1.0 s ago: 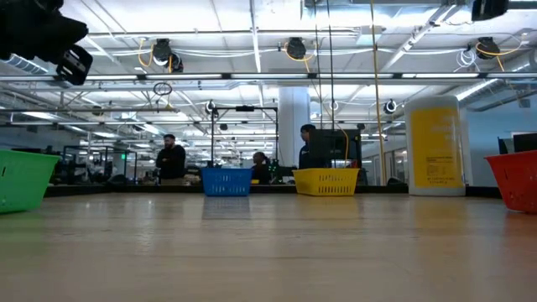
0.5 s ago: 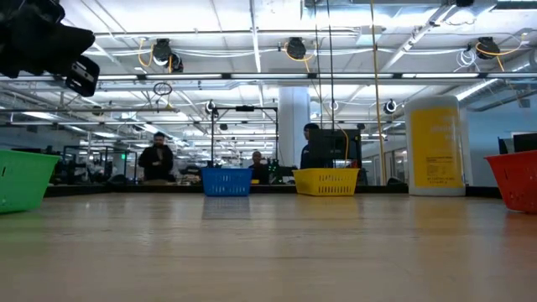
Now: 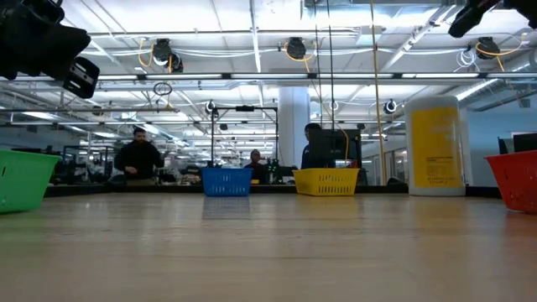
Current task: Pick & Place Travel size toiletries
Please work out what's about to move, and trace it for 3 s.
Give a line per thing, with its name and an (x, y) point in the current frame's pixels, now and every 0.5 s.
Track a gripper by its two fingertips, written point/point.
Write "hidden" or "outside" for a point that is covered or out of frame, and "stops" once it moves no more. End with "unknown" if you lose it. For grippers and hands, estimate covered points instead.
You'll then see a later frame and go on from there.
robot's left gripper: (85, 36)/(82, 34) (86, 40)/(83, 38) (86, 47)/(83, 46) stops
robot's right gripper: outside outside/(428, 6) (416, 31)/(414, 43) stops

